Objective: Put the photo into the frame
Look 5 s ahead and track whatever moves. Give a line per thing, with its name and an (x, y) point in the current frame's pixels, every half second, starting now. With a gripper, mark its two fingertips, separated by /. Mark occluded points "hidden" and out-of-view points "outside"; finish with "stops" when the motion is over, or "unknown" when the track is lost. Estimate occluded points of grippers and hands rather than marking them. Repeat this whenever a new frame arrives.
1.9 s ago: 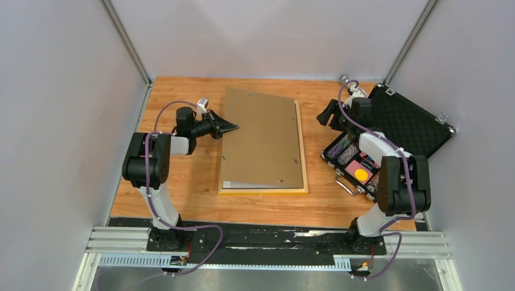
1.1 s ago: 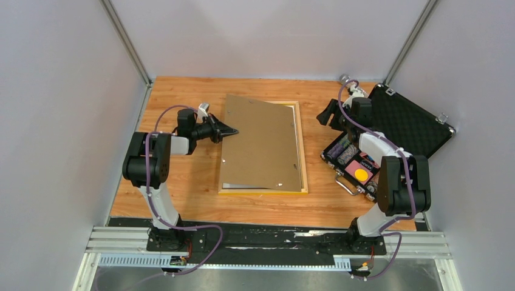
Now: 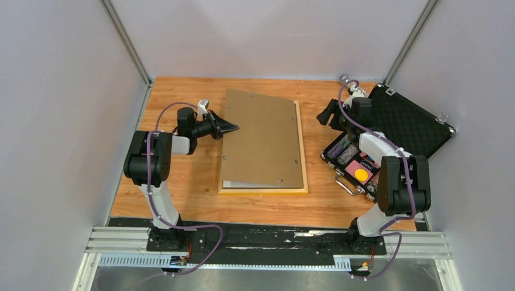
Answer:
robot's left gripper: (238, 127)/(238, 127) (240, 127)/(240, 127) (240, 128)/(240, 128) (241, 128)/(241, 128) (241, 129)/(241, 129) (242, 129)/(242, 129) (242, 130)/(242, 130) (242, 130)/(242, 130) (242, 130)/(242, 130) (241, 138)/(243, 133) (238, 138)/(245, 129)

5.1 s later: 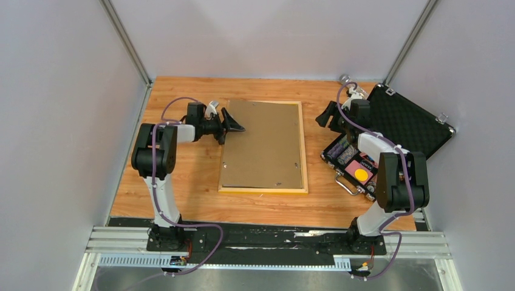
brown backing board: (263, 144) (264, 145) (264, 145) (265, 145) (265, 145) (265, 145) (265, 145) (265, 145) (265, 145) (264, 149) (262, 157)
wooden picture frame: (264, 147) (265, 147) (265, 147) (265, 147) (265, 147) (265, 147) (265, 147) (265, 147) (265, 147) (264, 150) (262, 159)
robot's left gripper: (238, 139)/(245, 130) (239, 142)/(249, 132) (232, 140)/(245, 132) (223, 134)/(239, 130) (212, 122)/(230, 124) (216, 136)/(230, 139) (220, 137)/(229, 139) (222, 140)/(229, 142) (225, 143)/(229, 143) (225, 144)/(229, 144) (223, 154)/(226, 155)
robot's right gripper: (317, 119)/(329, 122) (317, 119)/(329, 122) (317, 119)/(329, 122) (316, 119)/(328, 122) (302, 120)/(316, 119) (300, 124)/(314, 122) (300, 134)/(310, 133) (300, 137)/(308, 137) (302, 137)/(304, 137) (301, 139)/(303, 139) (301, 151)/(303, 151)

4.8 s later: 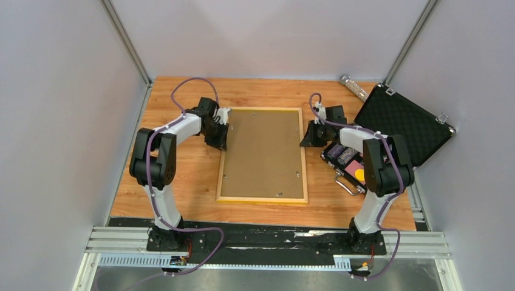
brown backing board: (262, 154) (263, 159) (263, 163) (263, 163) (263, 163) (263, 163) (263, 163) (264, 164) (264, 163) (264, 154) (267, 147)
wooden picture frame: (262, 154) (263, 161) (263, 164) (263, 164) (263, 164) (263, 164) (263, 164) (264, 165) (264, 164) (264, 155) (267, 148)
robot's right gripper: (301, 145)/(302, 145) (297, 153)/(306, 153) (299, 143)/(306, 143) (299, 141)/(306, 141) (300, 141)/(305, 141) (301, 140)/(305, 140) (298, 139)/(307, 138) (301, 148)/(309, 147) (304, 152)/(306, 152) (296, 131)/(298, 131) (298, 135)/(310, 132)

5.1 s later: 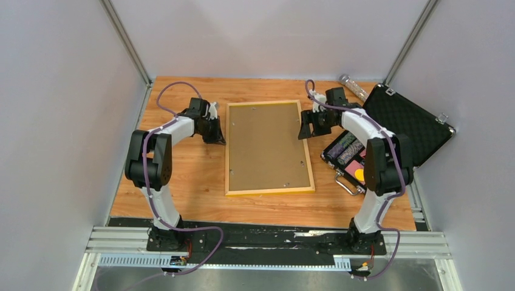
robot's left gripper: (226, 143)/(226, 143) (226, 143)/(226, 143) (226, 141)/(227, 141) (221, 141)/(230, 139) (220, 141)/(230, 139) (220, 141)/(230, 139) (219, 141)/(229, 138) (218, 140)/(228, 138) stops
robot's right gripper: (299, 138)/(311, 135) (301, 159)/(312, 157) (300, 165)/(309, 162) (301, 165)/(309, 163) (300, 164)/(308, 161) (299, 161)/(308, 160) (299, 161)/(307, 159) (301, 160)/(308, 159) (301, 161)/(307, 159) (300, 162)/(308, 159) (301, 156)/(313, 151)

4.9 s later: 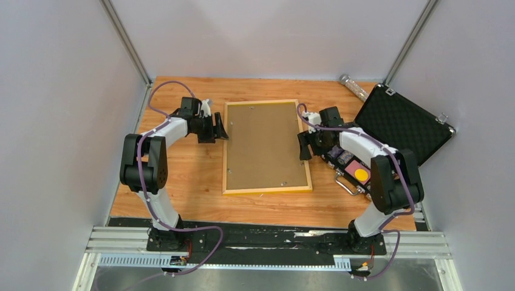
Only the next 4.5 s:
robot's right gripper: (301, 158)/(313, 153) (292, 164)/(301, 155) (280, 188)/(285, 174) (280, 192)/(285, 178) (280, 193)/(284, 181) (280, 192)/(283, 184) (281, 191)/(282, 187) (281, 193)/(283, 186) (282, 175)/(289, 164) (297, 143)/(307, 138)

